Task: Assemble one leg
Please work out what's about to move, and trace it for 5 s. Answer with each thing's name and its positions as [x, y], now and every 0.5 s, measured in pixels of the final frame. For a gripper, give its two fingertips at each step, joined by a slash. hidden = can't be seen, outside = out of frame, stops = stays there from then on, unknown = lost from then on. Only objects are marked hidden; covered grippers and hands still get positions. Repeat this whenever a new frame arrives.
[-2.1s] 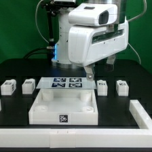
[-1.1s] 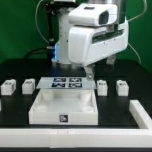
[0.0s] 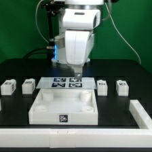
white square tabletop: [65, 107] [65, 107] [65, 107] [72, 109] [79, 111] [88, 114] [104, 117] stops
gripper: [78, 77]/[81, 70] [62, 95]/[60, 85] [61, 99]/[61, 89] [60, 95]/[60, 93] [60, 95]/[60, 94] [81, 99]/[81, 98] [93, 102]/[93, 101] [93, 104]/[92, 100] [93, 107]/[92, 97] [93, 107]/[92, 97] [106, 84]/[112, 77]

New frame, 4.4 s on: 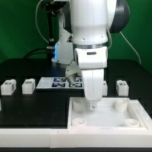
white table leg with tags: [122, 88] [122, 88] [122, 88] [122, 88] [122, 88] [122, 88] [122, 88] [122, 88] [125, 87] [125, 85] [125, 74]
gripper: [93, 107]/[91, 97] [103, 87]/[106, 79] [109, 82]/[123, 76] [117, 80]/[139, 78] [115, 79]/[137, 78] [114, 82]/[135, 81] [115, 84]/[135, 84] [114, 88]/[134, 89] [119, 88]/[128, 88] [120, 88]/[128, 88] [119, 74]/[129, 73]

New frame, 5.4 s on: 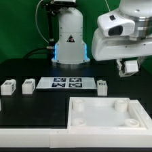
white table leg with tags: [128, 69] [131, 68] [133, 67] [130, 89] [136, 100] [136, 103] [134, 105] [134, 109] [133, 109] [131, 109] [130, 109]
gripper: [123, 69]/[133, 67] [129, 61]/[141, 59] [126, 61]/[139, 60] [122, 79]/[135, 78] [131, 96]/[144, 94] [129, 97]/[142, 95] [126, 99]/[139, 98] [127, 105]/[140, 103] [119, 107]/[146, 103] [119, 107]/[147, 103] [117, 94]/[146, 90]

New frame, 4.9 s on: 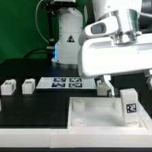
white table leg with tags: [130, 109] [130, 109] [131, 109] [134, 109] stops
gripper: [117, 98]/[146, 94] [118, 96]/[147, 90] [121, 102]/[149, 94] [126, 100]/[140, 96] [125, 101]/[139, 99] [129, 99]/[142, 102] [135, 99]/[144, 105] [137, 99]/[148, 107] [128, 98]/outside [121, 102]/outside [124, 105]/[149, 100]

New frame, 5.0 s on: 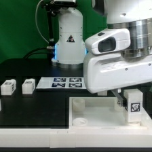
gripper: [124, 105]/[149, 100] [126, 104]/[142, 103] [124, 103]/[134, 106] [131, 100]/[137, 104] [124, 101]/[149, 105] [118, 103]/[150, 101] [120, 104]/[145, 100] [124, 102]/[139, 102] [134, 98]/[140, 102] [130, 98]/[143, 105] [122, 101]/outside

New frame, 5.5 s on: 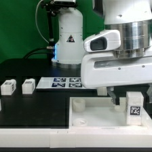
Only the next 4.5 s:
white square tabletop: [106, 117] [106, 116] [106, 115] [106, 114] [106, 115] [106, 116] [106, 116] [106, 116] [106, 116] [104, 114]
gripper: [119, 104]/[144, 102] [125, 102]/[139, 103] [135, 100]/[141, 104] [138, 99]/[140, 106] [125, 97]/[146, 106] [121, 100]/outside [127, 103]/[148, 103] [127, 102]/[141, 105] [132, 101]/[137, 106] [135, 101]/[133, 106]

